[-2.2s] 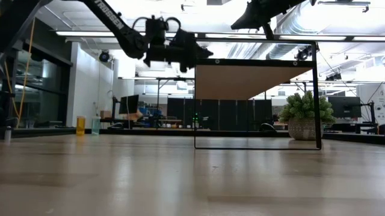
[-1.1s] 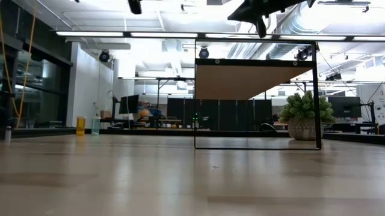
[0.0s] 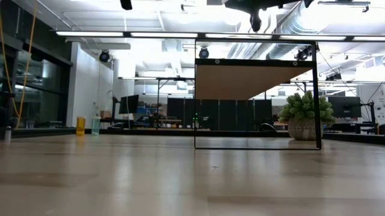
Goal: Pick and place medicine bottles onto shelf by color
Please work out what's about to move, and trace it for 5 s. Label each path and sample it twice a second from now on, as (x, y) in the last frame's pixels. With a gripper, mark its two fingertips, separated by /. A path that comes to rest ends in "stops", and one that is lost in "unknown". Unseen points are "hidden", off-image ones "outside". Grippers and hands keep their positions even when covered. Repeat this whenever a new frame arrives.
robot's left gripper: outside outside outside outside outside outside outside (155, 38)/(163, 31) (117, 84)/(130, 84) (88, 103)/(101, 107) (89, 105)/(102, 111)
robot's right gripper: (227, 6)/(227, 6) (226, 2)/(226, 2) (228, 1)/(228, 1) outside outside outside outside outside outside outside outside

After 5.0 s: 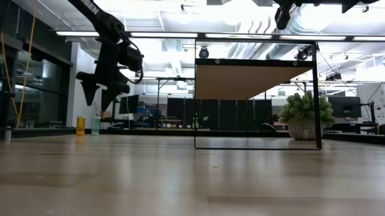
translucent teal medicine bottle: (96, 125) (96, 125) (96, 125) (96, 125) (96, 125) (96, 125) (97, 125) (98, 125) (108, 116) (134, 92) (158, 75)
robot's left gripper: (89, 105)/(102, 111) (82, 111)/(93, 118) (80, 114)/(91, 124) (82, 116)/(94, 125) (93, 117)/(108, 124) (94, 119)/(109, 124) (95, 121)/(106, 124) (96, 121)/(104, 124) (97, 122)/(103, 124) (127, 98)/(132, 98) (154, 48)/(157, 44)

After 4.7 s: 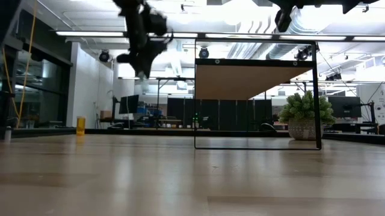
translucent teal medicine bottle: (144, 83) (168, 70) (191, 57) (205, 51) (203, 54) stops
robot's left gripper: (142, 81)/(146, 80) (160, 25)/(162, 19) (198, 18)/(200, 11) (205, 52)/(206, 51) (206, 53)/(205, 51) (206, 52)/(205, 50) (206, 51)/(204, 49) (206, 52)/(204, 49) (206, 52)/(205, 49) (207, 51)/(206, 45) (199, 4)/outside

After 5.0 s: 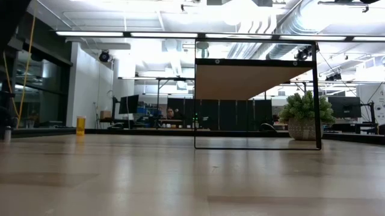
robot's left gripper: (199, 4)/outside outside outside outside outside outside outside outside outside outside outside

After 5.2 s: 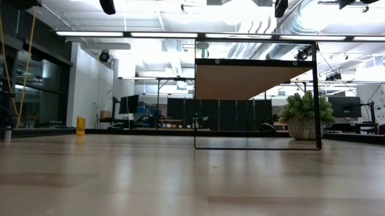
robot's right gripper: outside outside (384, 5)/(384, 5) outside outside outside outside outside outside outside outside

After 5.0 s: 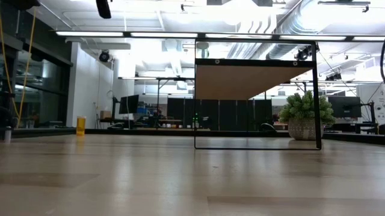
translucent green medicine bottle: hidden hidden hidden (239, 1) (232, 2) hidden hidden (229, 2) (231, 7) (234, 10) (236, 10)
robot's left gripper: outside outside outside outside outside outside outside outside (241, 5)/(241, 5) (240, 7)/(240, 7) (242, 3)/(242, 3)
robot's right gripper: outside outside outside outside outside outside outside outside outside/(246, 2) outside/(245, 5) (241, 0)/(245, 7)

